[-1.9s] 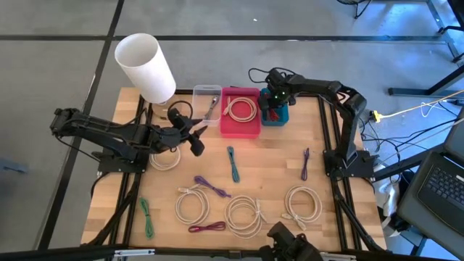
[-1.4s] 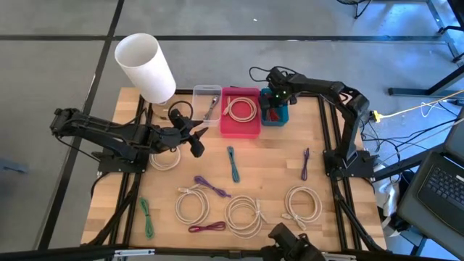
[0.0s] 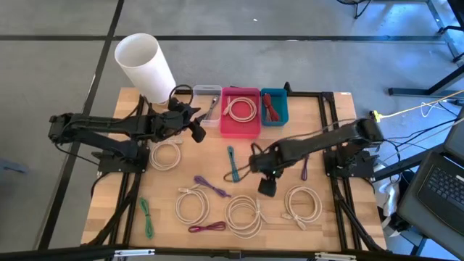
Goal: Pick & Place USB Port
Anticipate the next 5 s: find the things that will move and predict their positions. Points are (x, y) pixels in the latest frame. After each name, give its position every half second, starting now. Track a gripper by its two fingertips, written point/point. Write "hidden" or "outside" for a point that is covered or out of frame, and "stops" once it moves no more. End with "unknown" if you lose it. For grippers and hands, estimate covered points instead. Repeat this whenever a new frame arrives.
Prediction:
coiled white cable: (244, 217) (244, 217) (244, 217) (244, 218) (245, 218) (244, 216) (244, 209) (247, 178) (246, 130) (244, 109) (242, 109)
robot's left gripper: (201, 109)/(206, 114) (204, 111)/(208, 116) (206, 113)/(209, 119) (206, 113)/(209, 120) (206, 113)/(210, 120) (206, 113)/(209, 120) (206, 113)/(209, 120) (208, 116)/(211, 123) (205, 113)/(208, 120) (202, 109)/(205, 116) (202, 109)/(205, 115)
robot's right gripper: (265, 186)/(268, 177) (256, 203)/(259, 195) (238, 197)/(244, 191) (243, 208)/(248, 201) (245, 208)/(249, 201) (247, 203)/(248, 203) (249, 198)/(249, 198) (253, 167)/(253, 167) (253, 118)/(253, 118) (253, 93)/(253, 93) (246, 100)/(246, 100)

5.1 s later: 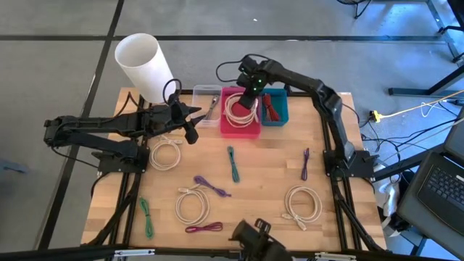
teal cable bundle: (233, 165) (233, 165) (233, 165) (233, 165) (233, 165) (233, 165) (233, 165) (233, 165) (235, 159) (241, 138) (230, 101)
robot's left gripper: (202, 109)/(205, 115) (202, 109)/(205, 115) (204, 113)/(207, 119) (198, 117)/(202, 122) (202, 140)/(203, 146) (220, 146)/(217, 152) (227, 150)/(221, 154) (234, 160)/(228, 163) (233, 160)/(231, 161) (236, 144)/(236, 144) (226, 102)/(226, 102)
robot's right gripper: (246, 99)/(246, 99) (248, 98)/(248, 98) (247, 98)/(249, 96) (246, 91)/(248, 87) (263, 115)/(266, 110) (269, 121)/(273, 118) (268, 122)/(272, 118) (267, 122)/(272, 118) (267, 122)/(272, 118) (267, 122)/(271, 118) (267, 117)/(271, 113)

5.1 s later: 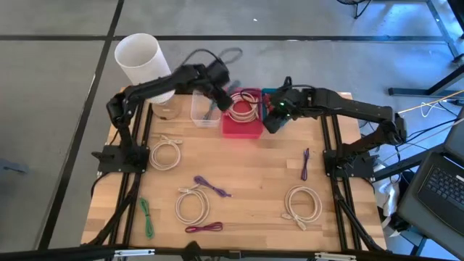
teal cable bundle: (227, 94) (215, 89) (213, 93) (212, 100) (211, 106) stops
robot's left gripper: (223, 97)/(223, 97) (213, 91)/(214, 91) (209, 98)/(209, 98) (207, 105)/(207, 105) (211, 111)/(211, 111) (208, 106)/(213, 108) (212, 99)/(218, 101) (218, 102)/(222, 107) (211, 125)/(212, 134) (209, 119)/(209, 127) (210, 116)/(210, 123)
robot's right gripper: (269, 114)/(273, 110) (283, 95)/(289, 92) (291, 90)/(296, 86) (291, 90)/(296, 87) (290, 92)/(296, 89) (289, 94)/(295, 90) (289, 94)/(294, 91) (292, 115)/(297, 112) (290, 145)/(295, 142) (294, 197)/(299, 194) (313, 202)/(316, 198)

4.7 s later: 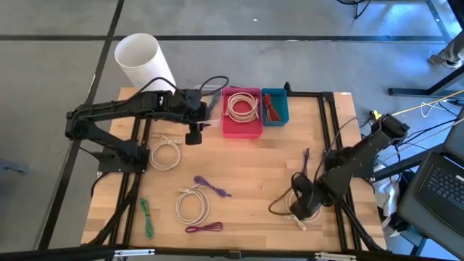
coiled white cable: (303, 206) (303, 206) (304, 206) (287, 193) (271, 180) (260, 142) (249, 111) (244, 107) stops
robot's left gripper: (210, 117)/(210, 125) (210, 116)/(210, 123) (212, 114)/(213, 122) (212, 114)/(213, 121) (212, 114)/(213, 121) (211, 109)/(211, 117) (211, 106)/(213, 113) stops
robot's right gripper: (303, 205)/(307, 201) (310, 202)/(314, 198) (309, 203)/(316, 196) (307, 203)/(308, 202) (281, 174)/(282, 173) (263, 127)/(264, 127) (256, 99)/(256, 99) (248, 95)/(248, 94) (247, 96)/(247, 95) (247, 97)/(247, 96) (245, 97)/(248, 92)

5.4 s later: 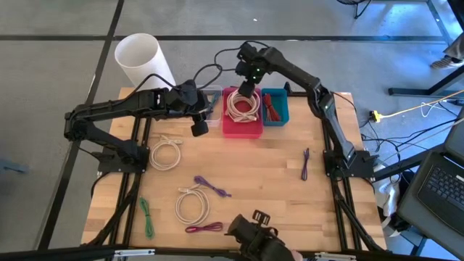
purple cable bundle: (212, 186) (212, 186) (212, 186) (212, 186) (212, 186) (212, 187) (215, 173) (217, 140) (219, 106) (222, 84) (224, 81)
robot's left gripper: (210, 104)/(212, 111) (200, 122)/(201, 129) (185, 148)/(187, 154) (191, 172)/(189, 179) (210, 178)/(206, 184) (210, 181)/(206, 186) (210, 173)/(210, 174) (226, 124)/(226, 125) (226, 97)/(226, 97) (224, 87)/(224, 87) (230, 89)/(230, 89)
robot's right gripper: (246, 89)/(249, 83) (259, 94)/(262, 88) (264, 94)/(267, 88) (264, 94)/(266, 88) (264, 93)/(266, 87) (264, 94)/(266, 87) (264, 94)/(267, 88) (265, 93)/(267, 87) (253, 91)/(255, 84) (226, 87)/(227, 78) (224, 87)/(225, 78)

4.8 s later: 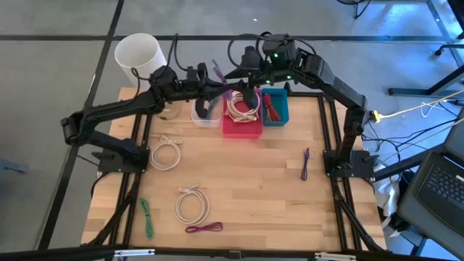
purple cable bundle: (223, 81) (225, 82) (242, 75) (259, 68) (274, 64) (283, 73) (284, 88) (279, 98) (276, 102) (274, 106) (273, 108)
robot's right gripper: (224, 86)/(225, 78) (224, 85)/(225, 78) (226, 83)/(226, 82) (239, 77)/(240, 77) (281, 68)/(281, 67) (289, 71)/(290, 71) (278, 92)/(278, 92) (279, 98)/(279, 98) (274, 102)/(275, 102) (272, 111)/(272, 111) (266, 108)/(271, 105)

